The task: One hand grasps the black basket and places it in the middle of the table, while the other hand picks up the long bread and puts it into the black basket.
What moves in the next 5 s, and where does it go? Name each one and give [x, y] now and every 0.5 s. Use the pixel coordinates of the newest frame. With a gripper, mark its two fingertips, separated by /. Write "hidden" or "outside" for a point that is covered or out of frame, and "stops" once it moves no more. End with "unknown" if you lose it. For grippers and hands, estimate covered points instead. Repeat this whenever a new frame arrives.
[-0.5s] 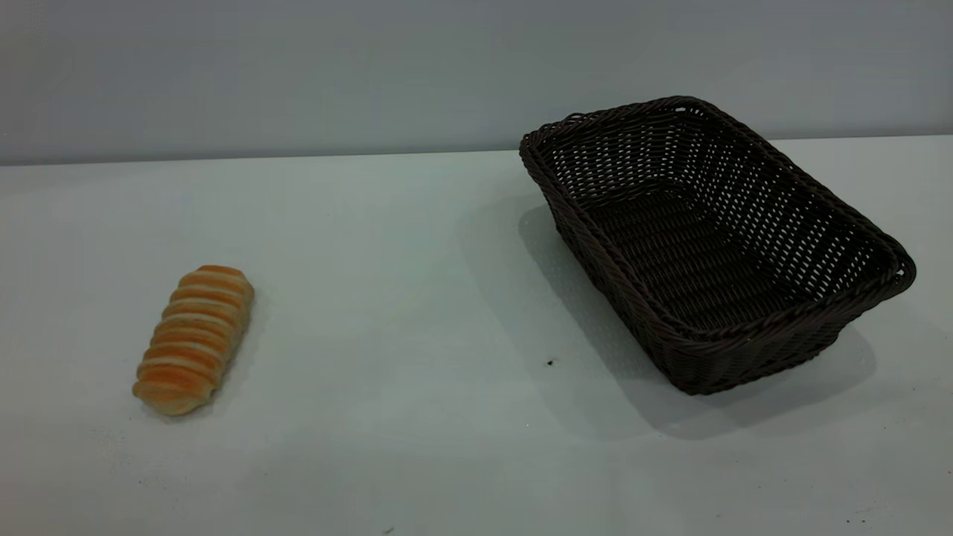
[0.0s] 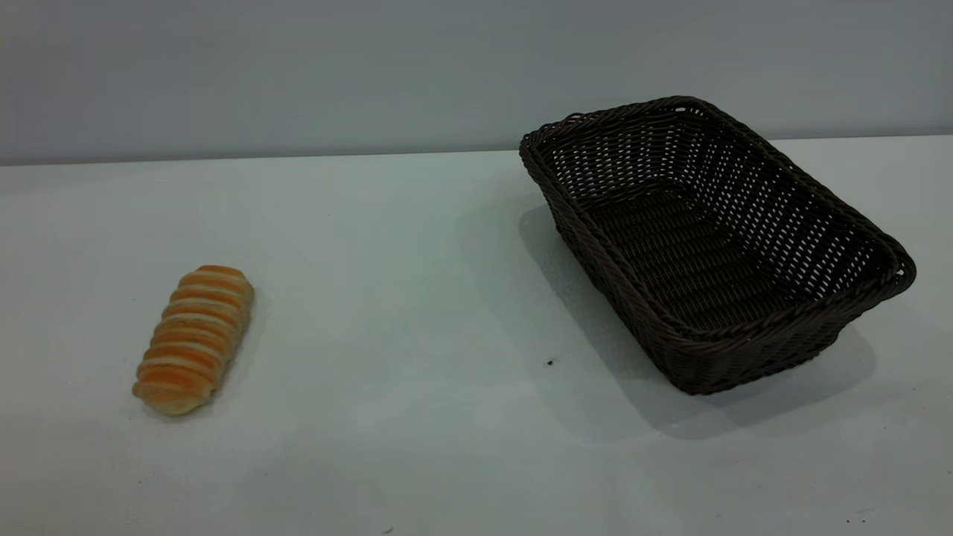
black wicker basket: [709, 244] [709, 244] [709, 244] [709, 244] [709, 244] [709, 244] [707, 241] [612, 229] [530, 250] [507, 280] [504, 279]
robot's left gripper: outside outside outside outside outside outside outside outside outside outside/[75, 146] [110, 314]/[171, 319]
robot's right gripper: outside outside outside outside [875, 132]/[949, 175] [761, 273]/[809, 335] [774, 325]/[789, 351] [730, 277]/[739, 285] [659, 251]/[669, 254] [637, 241]/[669, 248] outside

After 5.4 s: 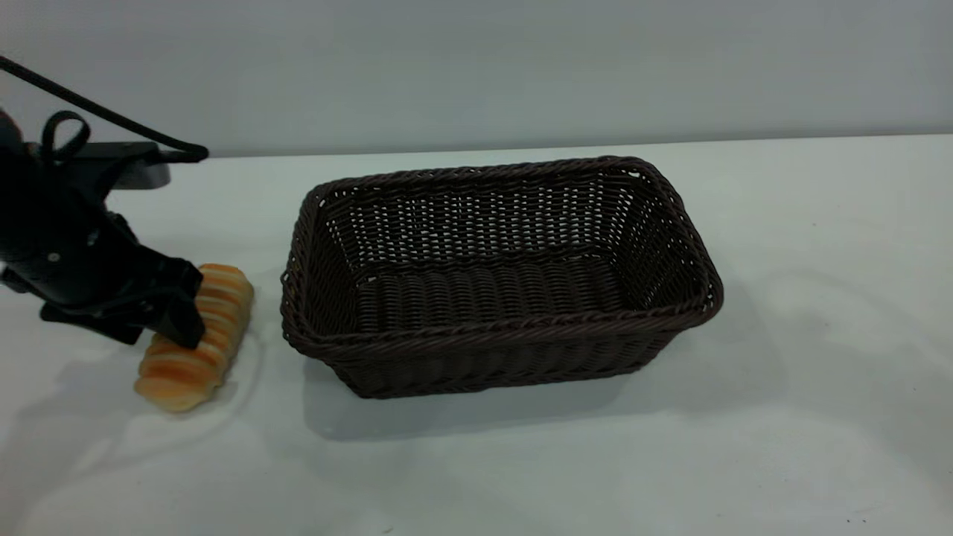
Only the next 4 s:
long ridged bread: [195, 338] [193, 305] [171, 165] [382, 151] [444, 298] stops
robot's left gripper: [137, 330]/[195, 335] [177, 345]/[206, 347] [159, 173]/[169, 173] [367, 160]/[376, 161] [427, 260]/[473, 280] outside/[509, 16] outside outside outside

